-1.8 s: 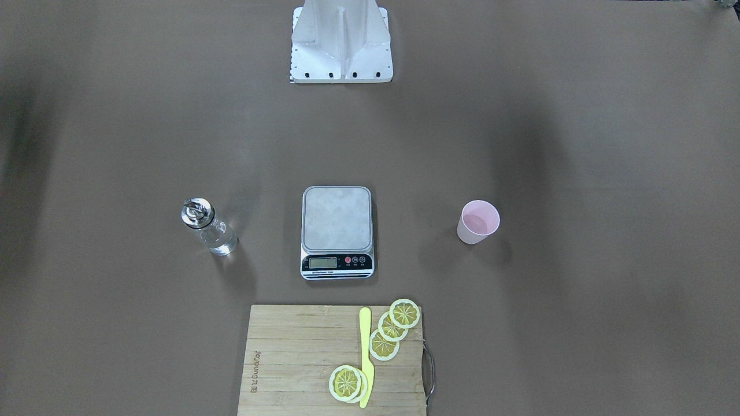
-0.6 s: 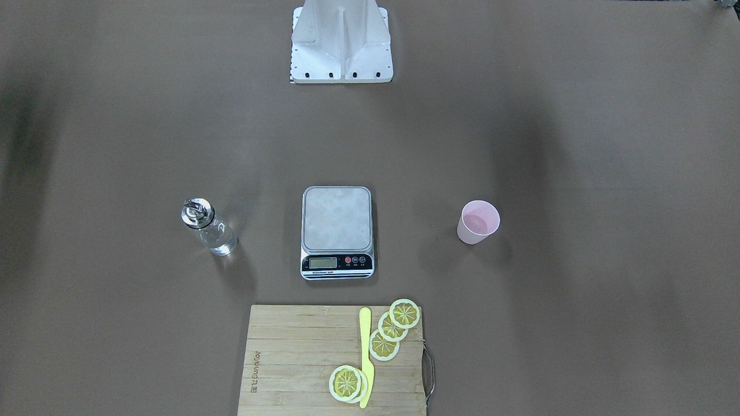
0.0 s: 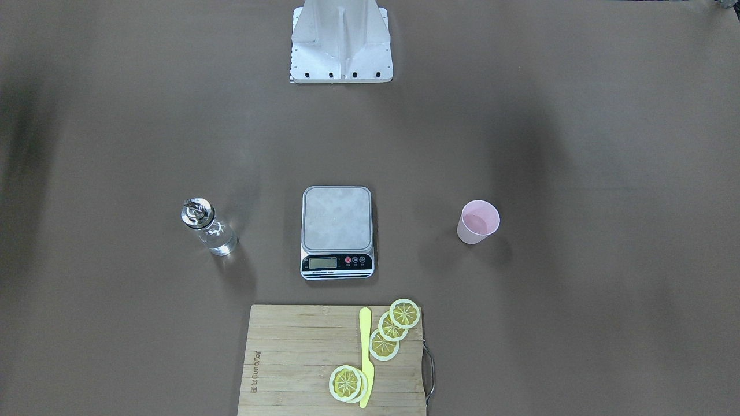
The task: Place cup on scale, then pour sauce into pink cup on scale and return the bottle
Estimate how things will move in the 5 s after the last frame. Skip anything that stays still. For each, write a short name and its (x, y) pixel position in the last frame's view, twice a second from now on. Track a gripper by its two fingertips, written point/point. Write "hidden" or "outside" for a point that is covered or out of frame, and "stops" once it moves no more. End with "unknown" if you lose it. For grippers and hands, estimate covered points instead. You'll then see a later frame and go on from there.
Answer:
pink plastic cup: (478, 222) (478, 222) (478, 222) (478, 222) (478, 222) (477, 223) (484, 229) (391, 224) (356, 221) (340, 218) (340, 216)
robot's left gripper: outside outside (637, 206)/(593, 209) (542, 213)/(501, 219) (515, 216)/(477, 221) (496, 223)/(487, 225) (493, 226)/(492, 227) (404, 219)/(403, 220) (361, 214)/(360, 214) (376, 199)/(350, 208) (487, 181)/(444, 191)

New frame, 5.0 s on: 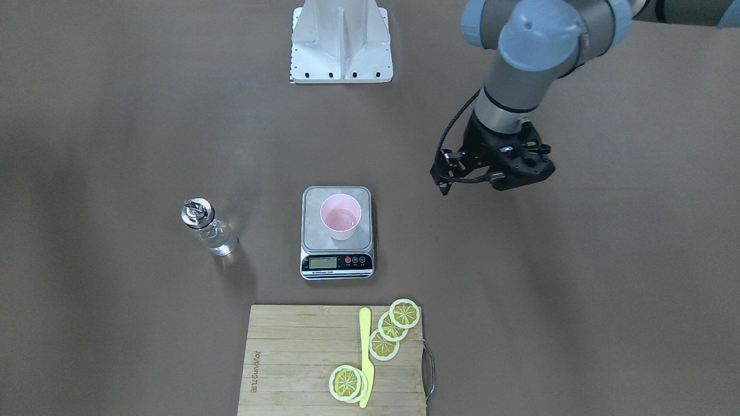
robot's left gripper: (485, 181)/(441, 191) (548, 187)/(503, 197) (569, 191)/(523, 200) (572, 193)/(527, 202) (573, 194)/(527, 204) (573, 196)/(528, 205) (574, 197)/(529, 207) (573, 197)/(528, 208) (573, 198)/(528, 208) (574, 199)/(529, 209) (582, 201)/(537, 212)
robot's right gripper: outside (76, 129)/(12, 141) (179, 116)/(124, 125) (204, 141)/(156, 152) (209, 174)/(163, 184) (225, 196)/(179, 208) (228, 210)/(182, 221) (228, 222)/(182, 233) (231, 233)/(199, 241) (232, 243)/(198, 252) (225, 237)/(191, 240)

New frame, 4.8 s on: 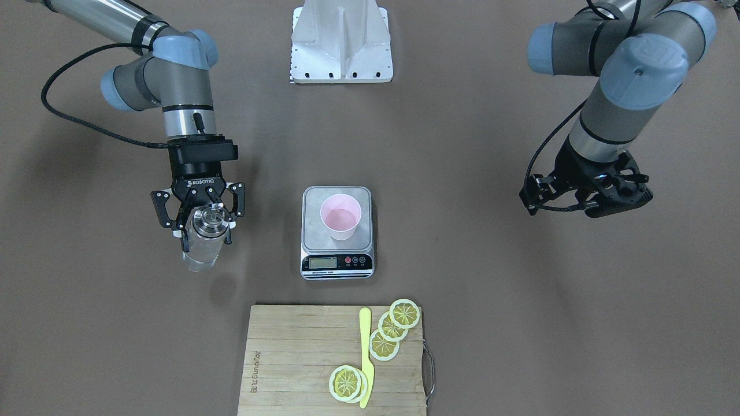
clear glass bottle with metal spout: (205, 237) (217, 227) (229, 216) (239, 211) (244, 211) (239, 221) (241, 224) (247, 226) (240, 228) (197, 226) (168, 217)
robot's left gripper: (577, 200)/(532, 210) (595, 206)/(549, 217) (611, 208)/(565, 218) (616, 211)/(570, 221) (621, 215)/(575, 226) (623, 219)/(577, 230) stops
robot's right gripper: (224, 242)/(188, 248) (242, 221)/(216, 219) (244, 218)/(228, 211) (248, 221)/(240, 209) (248, 225)/(246, 210) (239, 236)/(238, 221) (244, 234)/(242, 219) (256, 233)/(245, 219) (261, 237)/(235, 230) (196, 230)/(155, 231) (166, 218)/(127, 223)

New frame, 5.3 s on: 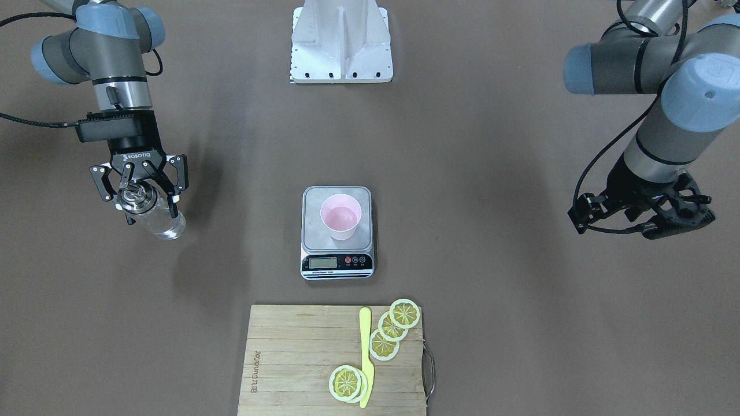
robot's right gripper: (172, 216)/(134, 221) (182, 217)/(147, 223) (184, 221)/(150, 228) (177, 220)/(143, 228) (179, 221)/(145, 229) (180, 222)/(147, 229) (187, 217)/(142, 227) (181, 204)/(134, 215) (161, 170)/(116, 181) (93, 152)/(43, 167) outside

